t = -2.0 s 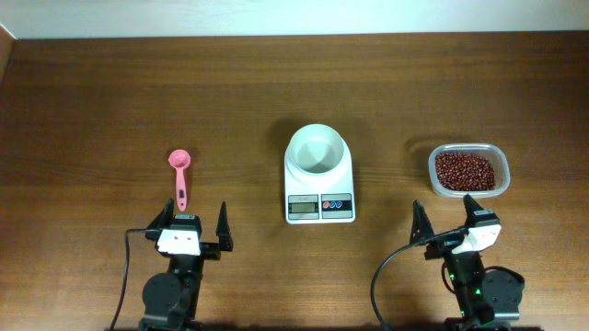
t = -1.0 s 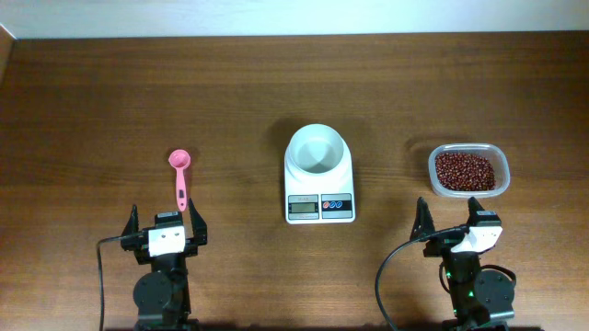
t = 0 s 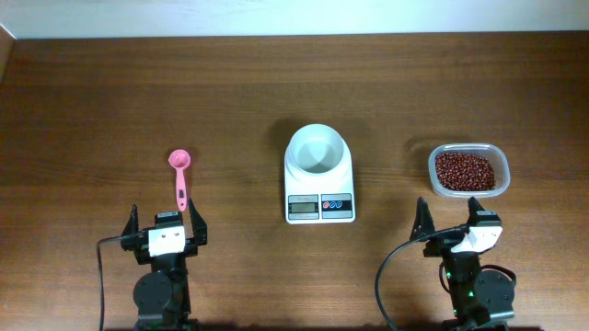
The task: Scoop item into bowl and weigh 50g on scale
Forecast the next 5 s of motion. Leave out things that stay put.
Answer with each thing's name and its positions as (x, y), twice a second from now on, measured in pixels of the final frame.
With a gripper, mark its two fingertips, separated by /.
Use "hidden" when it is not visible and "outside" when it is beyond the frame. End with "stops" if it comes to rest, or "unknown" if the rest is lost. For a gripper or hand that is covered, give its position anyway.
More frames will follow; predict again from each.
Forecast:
robot's left gripper: (136, 207)/(188, 200) (136, 207)/(188, 200) (136, 207)/(188, 200) (136, 207)/(188, 200) (136, 207)/(188, 200) (134, 205)/(187, 198) (144, 178)/(204, 185) (183, 152)/(186, 152) (160, 177)/(191, 170) (172, 191)/(187, 185) (176, 196)/(191, 190)

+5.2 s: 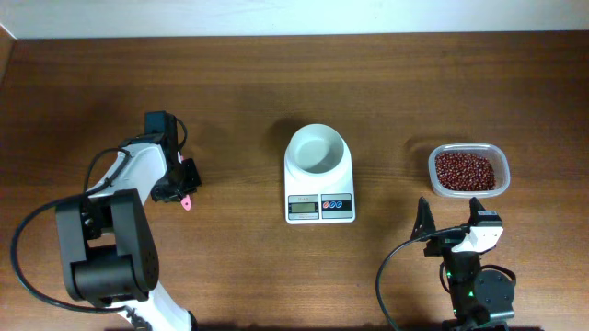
pink measuring scoop: (180, 177) (207, 177) (233, 177) (249, 177) (249, 177) (249, 177) (247, 169) (249, 155) (277, 165) (282, 168) (284, 163)
robot's left gripper: (179, 195)/(189, 192) (220, 180)/(230, 179) (240, 182)/(251, 182) (234, 190)/(262, 188) (239, 197)/(259, 193) (242, 182)/(258, 178) (248, 175)/(253, 174) (241, 149)/(247, 147) (279, 164)/(282, 162) (283, 168)/(286, 165) (276, 160)/(279, 156)
robot's right gripper: (424, 200)/(471, 199) (424, 199)/(471, 199) (424, 200)/(471, 199) (424, 199)/(471, 199) (424, 200)/(471, 199) (424, 199)/(471, 199) (424, 200)/(471, 199) (424, 199)/(471, 199) (399, 212)/(440, 201) (371, 226)/(395, 210) (308, 208)/(324, 203)

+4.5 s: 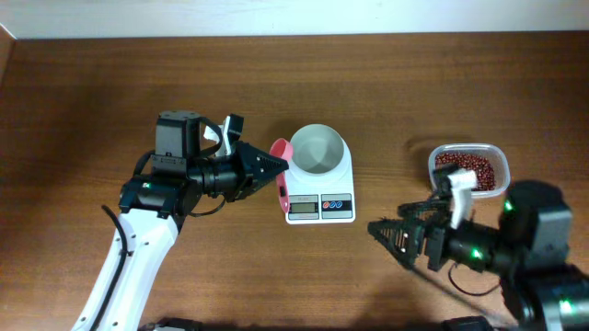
pink measuring scoop: (282, 168) (284, 163) (287, 157) (293, 147) (307, 128) (308, 140) (308, 151) (302, 148) (295, 127) (289, 109) (287, 105)
robot's left gripper: (283, 168)/(286, 165) (276, 160)/(279, 156) (293, 163)/(294, 162) (307, 138)/(307, 138) (317, 127)/(317, 127) (314, 128)/(320, 127) (313, 126)/(318, 129) (302, 119)/(304, 119) (294, 108)/(295, 104) (279, 90)/(278, 84) (271, 89)/(270, 82)
robot's right gripper: (371, 226)/(395, 210) (308, 208)/(324, 203) (278, 196)/(292, 191) (277, 181)/(290, 179) (294, 171)/(295, 167) (296, 171)/(296, 171) (302, 196)/(302, 196) (302, 193)/(304, 181) (303, 167)/(305, 162) (302, 128)/(309, 125) (292, 110)/(301, 108)

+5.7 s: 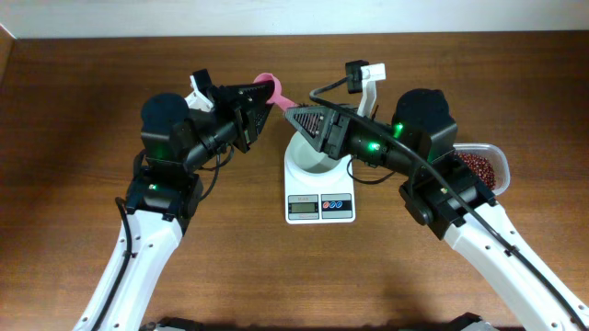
pink measuring scoop: (283, 100) (331, 126) (378, 152) (417, 173) (425, 174) stops
robot's left gripper: (274, 91)/(273, 84) (275, 114)/(273, 72) (269, 156)/(270, 155) (295, 210)/(295, 210) (334, 214)/(334, 214) (333, 205)/(333, 205) (330, 203)/(330, 203) stops
robot's right gripper: (287, 114)/(296, 113) (294, 113)/(295, 113) (363, 156)/(363, 156) (422, 178)/(422, 178) (429, 180)/(429, 180) stops

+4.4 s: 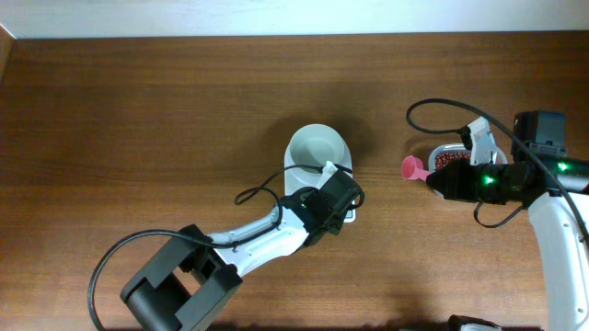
robot's left gripper: (327, 203)/(327, 203) (326, 204)/(326, 204) (327, 203)/(327, 203) (327, 203)/(327, 203) (326, 205)/(326, 205) (325, 206)/(325, 206) (326, 194)/(326, 194) (282, 127)/(282, 127) (324, 205)/(324, 205) (336, 196)/(336, 196) (334, 204)/(334, 204)

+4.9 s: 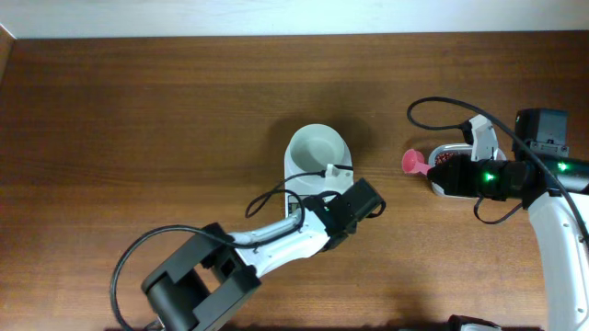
robot's left gripper: (334, 204)/(334, 204) (332, 203)/(332, 203) (329, 203)/(329, 203) (329, 203)/(329, 203) (329, 193)/(329, 193) (325, 201)/(325, 201) (328, 205)/(328, 205) stops

